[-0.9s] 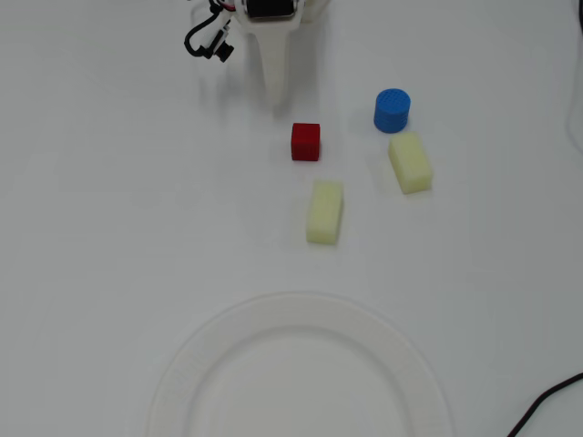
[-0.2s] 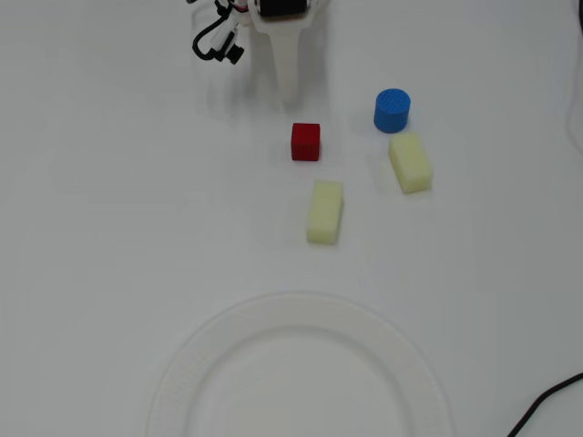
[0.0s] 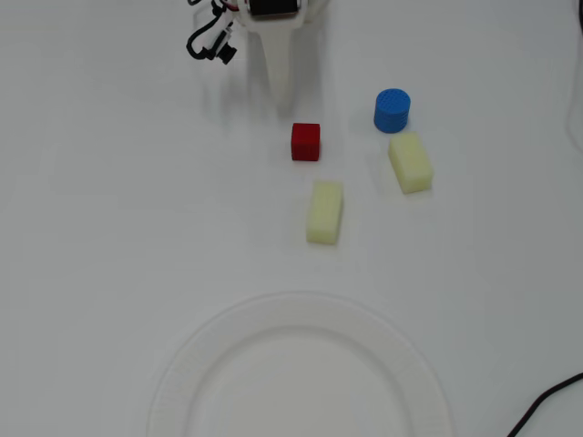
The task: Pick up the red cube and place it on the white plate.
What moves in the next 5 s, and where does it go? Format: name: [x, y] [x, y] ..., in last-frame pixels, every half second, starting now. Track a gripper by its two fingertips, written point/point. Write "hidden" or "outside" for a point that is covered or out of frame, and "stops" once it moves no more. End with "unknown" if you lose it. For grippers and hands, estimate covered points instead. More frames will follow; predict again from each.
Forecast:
red cube: [306, 142] [306, 142] [306, 142] [304, 136] [301, 129] [295, 117] [289, 133] [305, 278] [312, 345] [319, 388] [319, 388]
white robot gripper: [281, 104]/[281, 107] [291, 79]/[291, 81] [321, 139]/[314, 120] [313, 142]/[309, 121] [305, 145]/[303, 122] [295, 135]/[295, 115] [288, 148]/[289, 131] [303, 304]/[304, 273] [301, 366]/[302, 330] [275, 344]/[281, 314] [296, 189]/[297, 180]

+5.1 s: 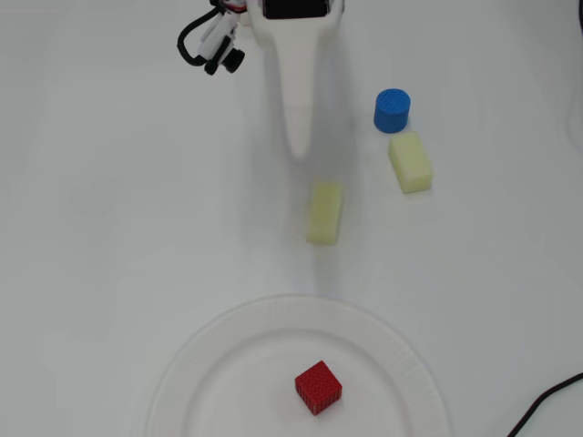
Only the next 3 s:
white robot gripper: [300, 157]/[300, 153] [270, 116]/[271, 116] [259, 103]/[261, 106] [274, 102]/[275, 106] stops

